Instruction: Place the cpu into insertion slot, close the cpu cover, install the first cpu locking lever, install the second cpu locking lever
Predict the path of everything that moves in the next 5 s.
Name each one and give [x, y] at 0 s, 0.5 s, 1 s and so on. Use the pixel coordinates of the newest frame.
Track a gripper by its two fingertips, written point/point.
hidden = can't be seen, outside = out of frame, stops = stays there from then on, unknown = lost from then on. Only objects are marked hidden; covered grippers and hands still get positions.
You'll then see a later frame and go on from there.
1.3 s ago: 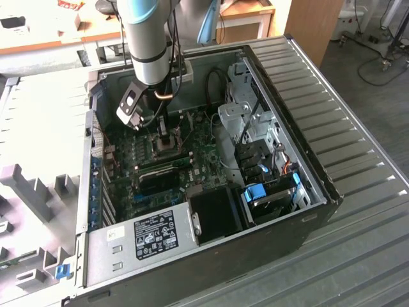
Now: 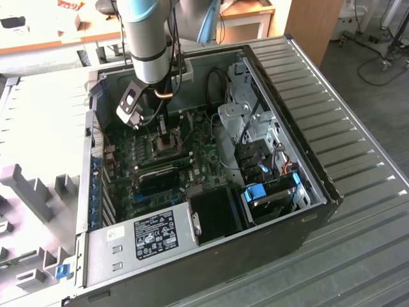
black two-finger gripper: [166, 144]/[166, 142] [165, 139]/[165, 137] [164, 133]/[164, 131] [164, 128]/[163, 126] [164, 128]/[163, 126] [164, 128]/[163, 126] [164, 128]/[163, 126] [163, 127]/[163, 125] [163, 125]/[162, 123] [163, 123]/[162, 121] [163, 121]/[162, 119]

